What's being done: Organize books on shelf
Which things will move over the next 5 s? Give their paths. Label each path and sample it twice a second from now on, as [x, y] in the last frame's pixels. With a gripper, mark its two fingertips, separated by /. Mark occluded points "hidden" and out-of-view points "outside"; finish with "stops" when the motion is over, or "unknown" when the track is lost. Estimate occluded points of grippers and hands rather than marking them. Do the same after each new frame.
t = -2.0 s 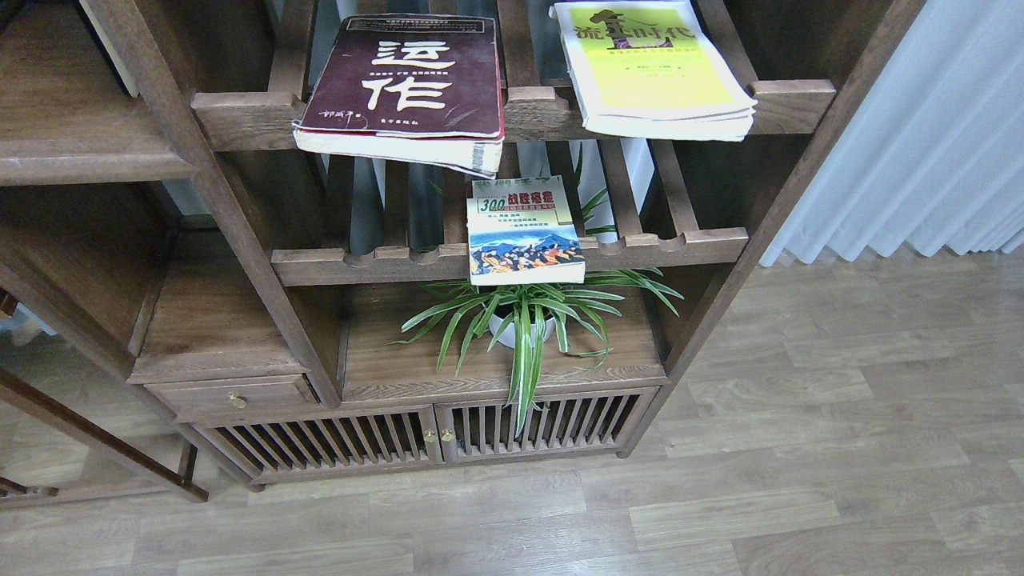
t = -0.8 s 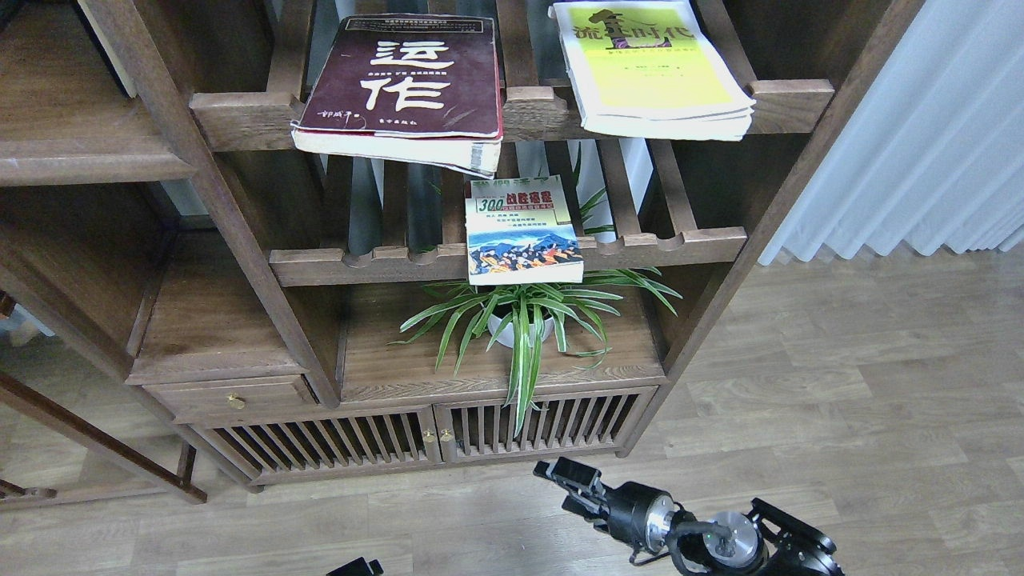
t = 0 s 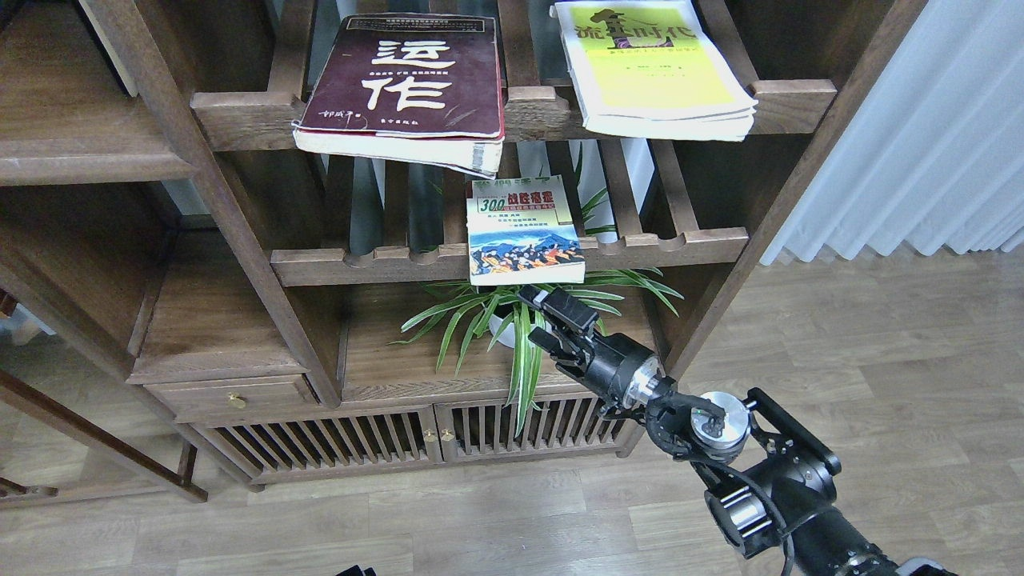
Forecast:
small book with colorful mountain cover: [523, 230] [523, 230] [523, 230] [522, 229] [523, 213] [525, 247] [553, 288] [526, 319] [512, 341] [512, 341] [507, 350]
robot's left gripper: outside outside outside outside outside [354, 552]/outside [345, 502]/[386, 544] [406, 385]/[454, 419] [444, 364]/[494, 402] [449, 348]/[498, 387] [453, 330]/[503, 371]
robot's right gripper: [550, 277]/[505, 321] [548, 248]/[503, 293] [550, 241]/[514, 275] [530, 241]/[513, 259] [527, 236]/[525, 238] [554, 298]/[551, 300] [550, 331]/[548, 333] [525, 363]/[523, 365] [524, 373]/[522, 375] [521, 377]/[519, 379] [510, 385]/[508, 387]

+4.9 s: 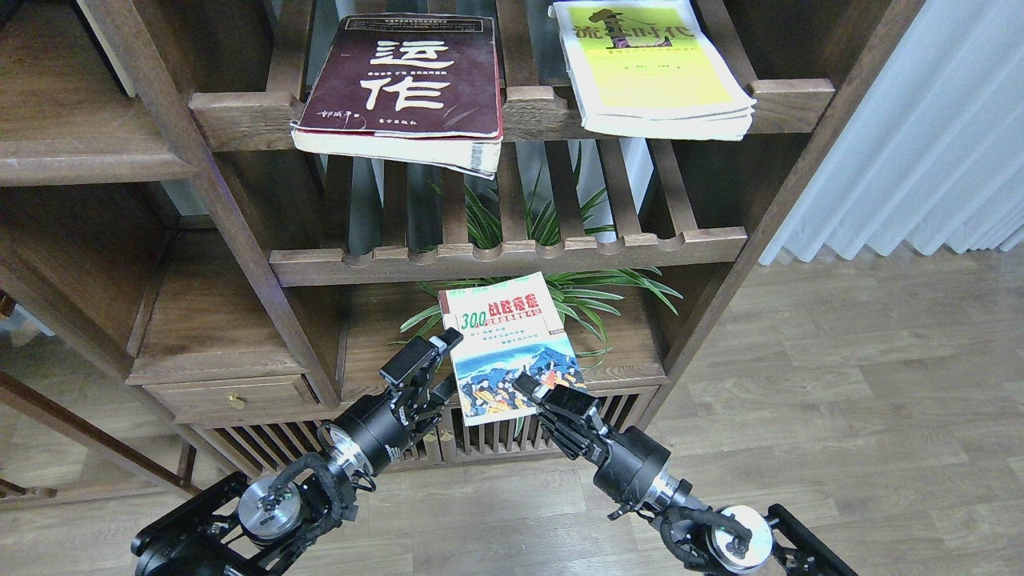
small book with colorful mountain cover: [510, 349] [496, 352] [487, 353] [488, 362] [491, 371] [444, 426] [302, 463] [175, 423] [59, 327] hidden [10, 67]
robot's left gripper: [453, 333]/[502, 373] [458, 334]/[507, 375] [479, 335]/[481, 337] [483, 345]/[483, 346] [496, 372]/[496, 372] [388, 418]/[388, 418] [279, 438]/[279, 439] [139, 374]/[140, 375] outside outside outside
robot's right gripper: [517, 379]/[515, 381] [498, 389]/[496, 391] [489, 388]/[487, 391] [495, 383]/[475, 409] [517, 365]/[477, 423] [543, 393]/[505, 445] [549, 403]/[510, 455] [548, 403]/[510, 455] [549, 400]/[511, 452] stops

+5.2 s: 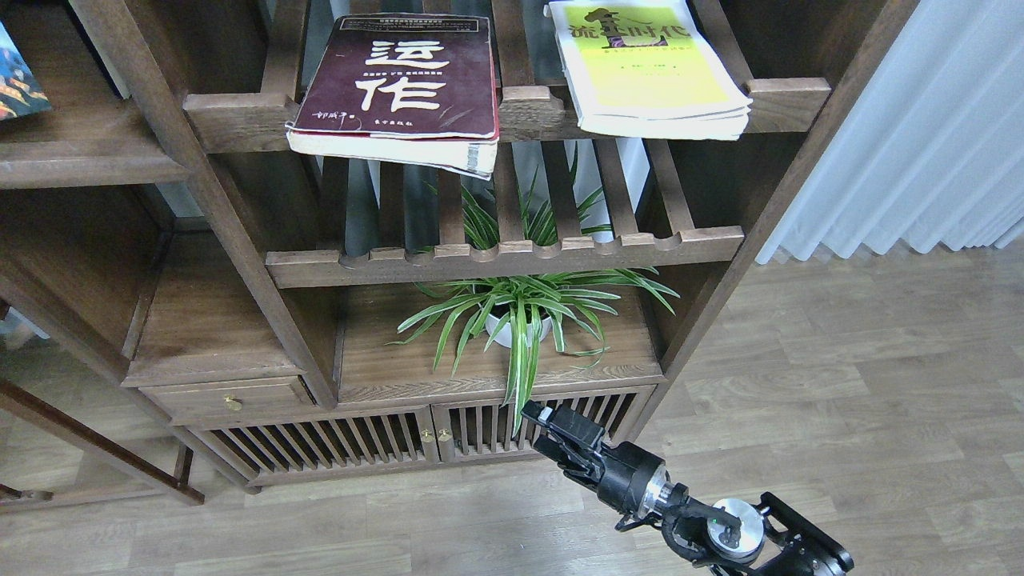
small book with colorful mountain cover: [10, 67] [13, 28] [22, 10] [22, 22] [45, 64] [51, 69] stops
robot's left gripper: outside outside outside outside outside outside/[9, 6] outside/[42, 24] outside [98, 325]/[101, 407] [281, 431]/[308, 492] [336, 495]/[370, 550]
robot's right gripper: [551, 398]/[514, 449] [552, 398]/[515, 449] [553, 400]/[515, 450] [556, 413]/[518, 463] [556, 415]/[518, 465] [556, 414]/[518, 465] [559, 410]/[520, 460] [559, 412]/[520, 462] [564, 416]/[524, 465] [579, 352]/[534, 397] [647, 238]/[590, 280]

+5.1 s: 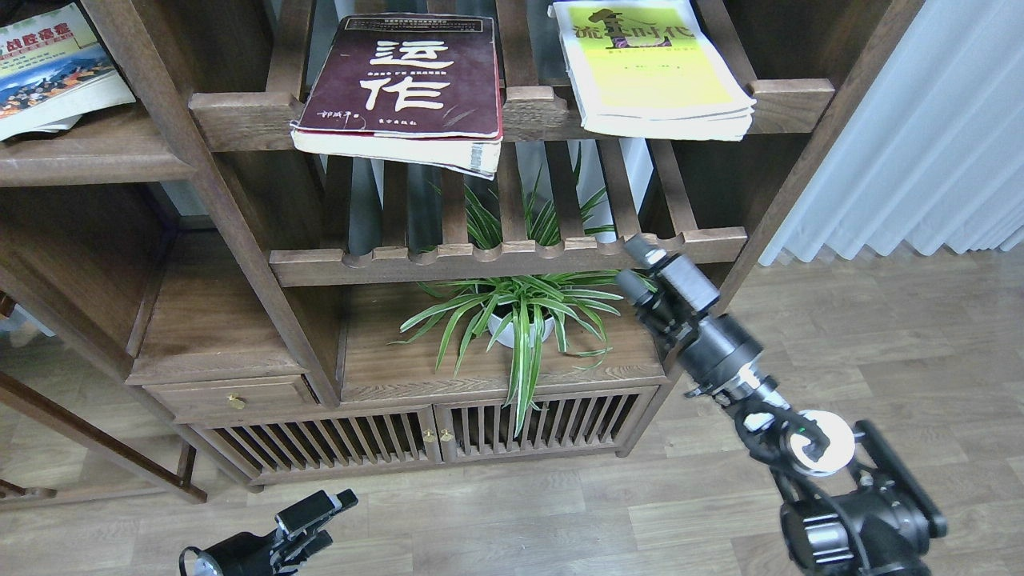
yellow-green book: [651, 69] [651, 69] [651, 69] [651, 69] [694, 88] [752, 114] [806, 142] [689, 267] [591, 340] [517, 373] [523, 360]
robot's left gripper: [336, 499]/[370, 554] [325, 515]/[359, 570] [308, 530]/outside [301, 530]/outside [301, 530]/outside [297, 533]/outside [306, 518]/[343, 570] [386, 456]/[424, 508] [422, 394]/[469, 446] [458, 360]/[506, 409] [497, 337]/[534, 372]
robot's right gripper: [662, 223]/[604, 267] [703, 168]/[638, 215] [695, 89]/[626, 140] [672, 54]/[625, 89] [664, 55]/[662, 56] [771, 60]/[770, 61] [797, 221]/[795, 221] [650, 343]/[649, 344] [561, 371]/[560, 372] [525, 389]/[524, 390] [506, 395]/[505, 396]

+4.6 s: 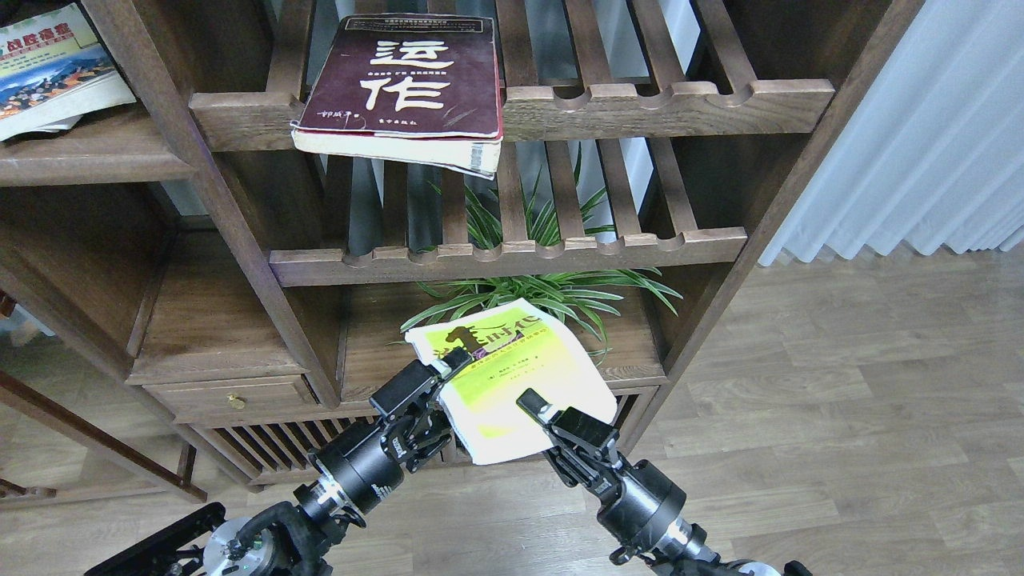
yellow-green book: [512, 381] [527, 352] [528, 343] [460, 388] [333, 431] [154, 377] [28, 115] [6, 67] [3, 62] hidden hidden
robot's left gripper: [463, 355]/[512, 404] [516, 328]/[538, 348] [517, 315]/[518, 315] [459, 337]/[459, 337] [305, 397]/[306, 397] [95, 288]/[96, 289] outside outside outside outside outside
robot's right gripper: [518, 393]/[517, 394] [503, 396]/[502, 397] [513, 385]/[487, 415] [539, 390]/[493, 450] [543, 409]/[502, 465] [547, 400]/[507, 455] [548, 389]/[509, 443] [549, 385]/[509, 439] [553, 391]/[513, 444] stops

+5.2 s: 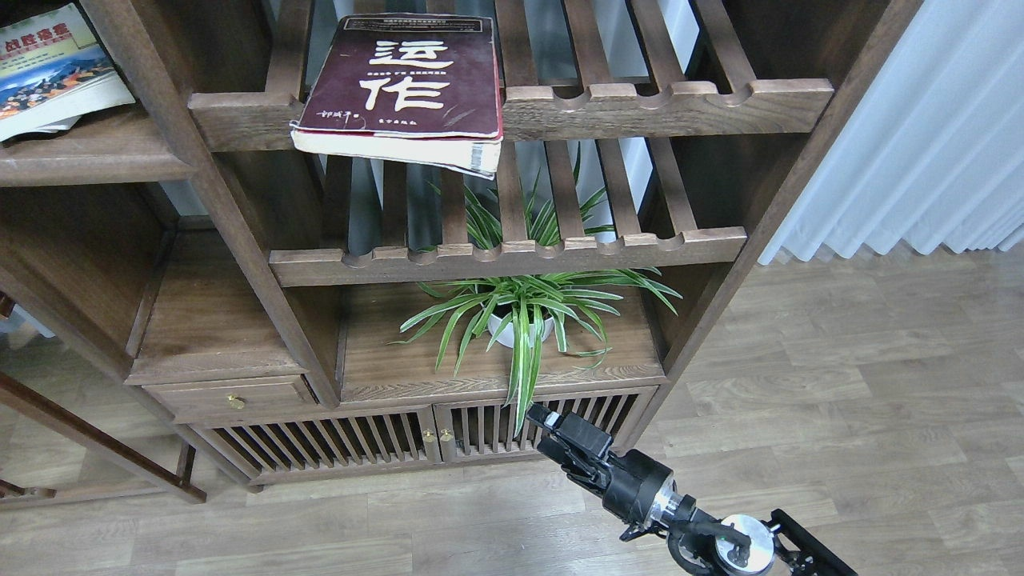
yellow-green book: hidden hidden hidden hidden [4, 15] [15, 10] [8, 15] [16, 16] [21, 17] [28, 20] [27, 25]
robot's right gripper: [558, 398]/[518, 450] [560, 403]/[520, 455] [560, 404]/[521, 455] [561, 404]/[521, 455] [563, 415]/[522, 466] [564, 424]/[524, 474] [564, 433]/[524, 483] [564, 443]/[524, 494] stops

